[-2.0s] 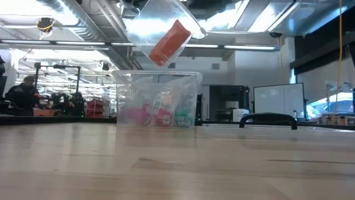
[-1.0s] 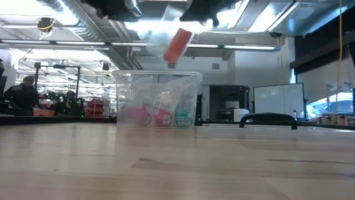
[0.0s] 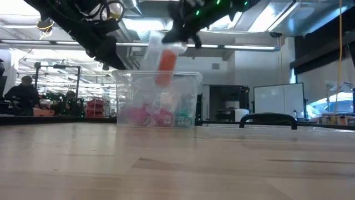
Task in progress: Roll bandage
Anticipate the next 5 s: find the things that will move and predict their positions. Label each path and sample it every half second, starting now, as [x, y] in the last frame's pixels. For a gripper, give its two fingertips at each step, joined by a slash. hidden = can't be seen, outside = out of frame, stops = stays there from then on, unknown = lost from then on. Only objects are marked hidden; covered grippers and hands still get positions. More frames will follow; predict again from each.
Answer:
clear bag with orange bandage roll: [163, 63] [159, 88] [157, 100] [157, 101] [157, 101] [157, 101] [158, 101] [158, 101] [158, 101] [150, 101] [147, 101]
clear plastic lid: [275, 132] [275, 132] [275, 132] [275, 132] [275, 132] [275, 132] [247, 110] [212, 83] [178, 56] [168, 58] [161, 54]
clear plastic bin: [156, 99] [156, 99] [156, 99] [156, 99] [156, 99] [156, 99] [156, 99] [156, 99] [156, 99] [148, 99] [145, 99]
robot's left gripper: [121, 67]/[124, 68] [122, 65]/[125, 66] [122, 65]/[125, 66] [123, 66]/[126, 66] [124, 64]/[127, 65] [125, 64]/[127, 64] [125, 63]/[127, 64] [125, 64]/[127, 64] [120, 35]/[123, 34] [114, 37]/[117, 36] [106, 49]/[110, 49]
robot's right gripper: [163, 40]/[163, 40] [157, 71]/[157, 71] [153, 88]/[154, 89] [150, 56]/[157, 61] [217, 44]/[216, 53] [277, 122]/[271, 122] [263, 128]/[262, 127] [256, 54]/[254, 54] [185, 40]/[186, 40] [169, 57]/[169, 57] [169, 53]/[170, 53]

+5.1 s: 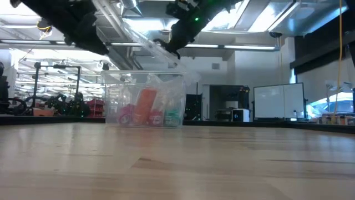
clear bag with orange bandage roll: [146, 101] [130, 101] [133, 101] [142, 101] [154, 102] [160, 102] [162, 102] [166, 102] [164, 103] [162, 103] [161, 103]
clear plastic lid: [159, 52] [154, 61] [154, 58] [155, 55] [154, 54] [157, 55] [160, 58] [162, 61] [161, 64] [160, 67] [159, 72]
clear plastic bin: [145, 99] [129, 99] [131, 99] [139, 99] [152, 99] [158, 99] [160, 99] [164, 99] [163, 99] [161, 99] [160, 99]
robot's left gripper: [104, 52]/[107, 52] [95, 70]/[98, 70] [97, 71]/[100, 71] [109, 73]/[112, 72] [112, 60]/[114, 59] [96, 68]/[99, 69] [100, 75]/[104, 75] stops
robot's right gripper: [165, 53]/[166, 52] [157, 63]/[158, 63] [158, 60]/[159, 60] [158, 50]/[158, 49] [153, 56]/[154, 56] [158, 54]/[159, 53] [161, 59]/[161, 59] [162, 57]/[162, 56] [169, 59]/[169, 58] [164, 71]/[164, 70] [158, 75]/[159, 74]

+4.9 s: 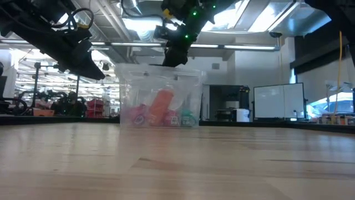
robot's left gripper: [101, 77]/[104, 77] [100, 78]/[103, 78] [106, 64]/[109, 63] [116, 31]/[115, 30] [106, 33]/[106, 33] [97, 40]/[97, 40] [94, 46]/[94, 46] stops
robot's right gripper: [160, 74]/[160, 73] [155, 78]/[156, 77] [160, 41]/[162, 41] [194, 15]/[194, 17] [228, 23]/[228, 23] [260, 32]/[260, 32] [273, 42]/[273, 43] [273, 54]/[273, 54] [272, 58]/[272, 58] stops

